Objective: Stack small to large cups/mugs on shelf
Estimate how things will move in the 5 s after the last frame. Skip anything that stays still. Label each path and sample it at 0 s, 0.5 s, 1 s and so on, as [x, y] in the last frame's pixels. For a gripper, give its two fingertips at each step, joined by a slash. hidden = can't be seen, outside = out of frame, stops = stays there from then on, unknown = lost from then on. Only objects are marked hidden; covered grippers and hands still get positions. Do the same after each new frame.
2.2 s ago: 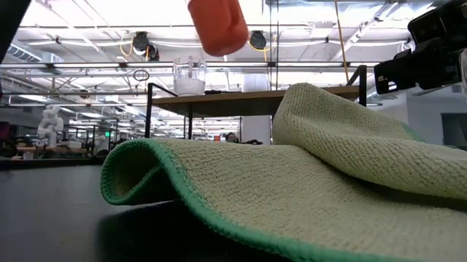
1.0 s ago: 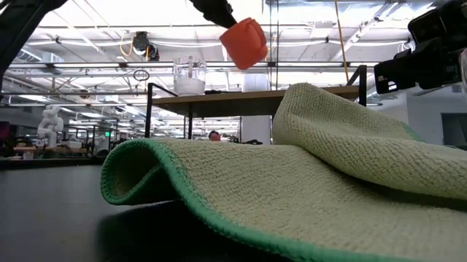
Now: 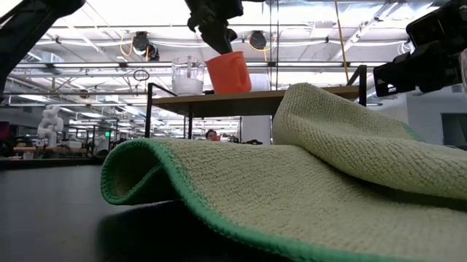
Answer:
red mug: [229, 74] [231, 73] [232, 71] [233, 69] [256, 73] [292, 79] [298, 84] [290, 85] stops
left gripper: [232, 60]/[228, 62] [233, 60]/[229, 62] [234, 58]/[230, 60] [236, 56]/[232, 58] [234, 75]/[231, 76] [236, 78]/[233, 79] [251, 65]/[249, 65] [266, 52]/[263, 53] [275, 42]/[272, 43] [281, 38]/[279, 40] [285, 40]/[282, 42]

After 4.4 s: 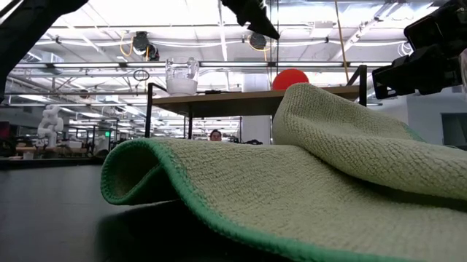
red mug: [290, 85] [290, 85] [290, 85] [290, 85] [290, 85] [290, 85] [290, 85] [290, 85] [292, 84] [290, 76] [283, 61]
left gripper: [280, 37]/[278, 39] [284, 39]/[282, 41] [286, 42]/[284, 44] [282, 54]/[279, 55] [283, 75]/[276, 74] [284, 73]/[279, 73] [288, 77]/[282, 75] [289, 79]/[284, 77] [288, 78]/[284, 76] [283, 68]/[281, 68] [275, 51]/[272, 53]

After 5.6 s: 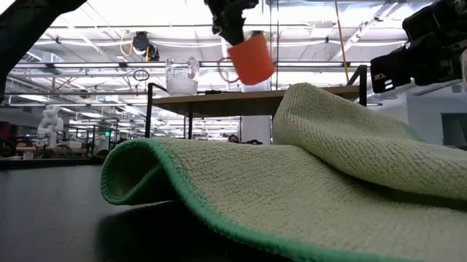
red mug: [250, 60] [236, 63] [237, 58] [235, 54] [229, 55] [227, 58] [230, 64] [231, 69] [231, 72] [229, 73] [227, 72]
left gripper: [242, 49]/[239, 51] [230, 51]/[227, 52] [229, 48]/[226, 49] [226, 46]/[223, 48] [222, 46]/[219, 48] [220, 48]/[217, 50] [221, 54]/[219, 55] [223, 59]/[220, 61] [222, 63]/[219, 65] [220, 64]/[217, 65] [220, 63]/[215, 64]
right gripper: [370, 60]/[371, 63] [370, 56]/[370, 59] [369, 54]/[370, 57] [369, 54]/[370, 57] [369, 53]/[370, 56] [369, 52]/[370, 55] [369, 49]/[369, 51] [369, 48]/[369, 50] [369, 50]/[369, 53] stops

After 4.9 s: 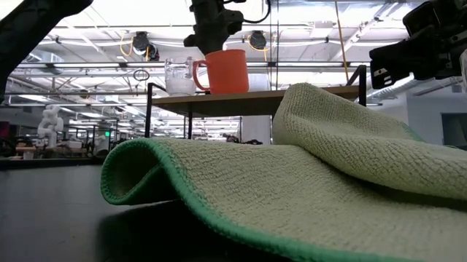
left gripper: [218, 63]/[215, 65] [225, 63]/[218, 63] [225, 49]/[218, 50] [224, 36]/[218, 38] [223, 22]/[217, 26] outside outside outside outside outside outside

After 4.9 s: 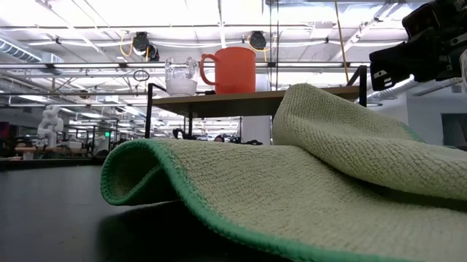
left gripper: outside [128, 8]/[127, 12] [127, 31]/[126, 34] [127, 54]/[126, 57] [127, 65]/[125, 68] [125, 64]/[124, 67] [122, 63]/[121, 66] [122, 63]/[121, 65] [123, 63]/[121, 66] [122, 64]/[121, 68] [122, 67]/[121, 70]
right gripper: [369, 55]/[370, 57] [369, 55]/[370, 57] [369, 57]/[369, 60] [368, 59]/[369, 62] [363, 40]/[364, 43] [348, 7]/[349, 10] [314, 0]/[316, 1] [287, 11]/[288, 14] [270, 24]/[272, 27] [256, 27]/[258, 29] [240, 22]/[242, 25]

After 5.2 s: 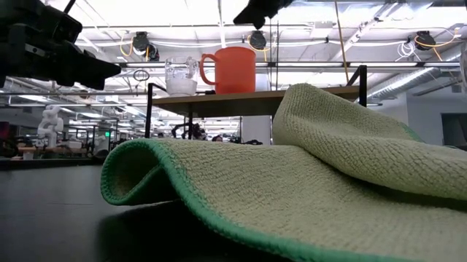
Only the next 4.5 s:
left gripper: [122, 68]/[120, 71] [121, 70]/[120, 73] [121, 73]/[119, 76] [120, 76]/[119, 79] stops
right gripper: [233, 20]/[235, 23] [230, 25]/[232, 27] [229, 30]/[231, 24] [234, 37]/[236, 12] [233, 39]/[234, 12] [234, 44]/[235, 18] [232, 47]/[234, 22] [238, 54]/[234, 30] [237, 53]/[235, 28] [235, 51]/[237, 26]

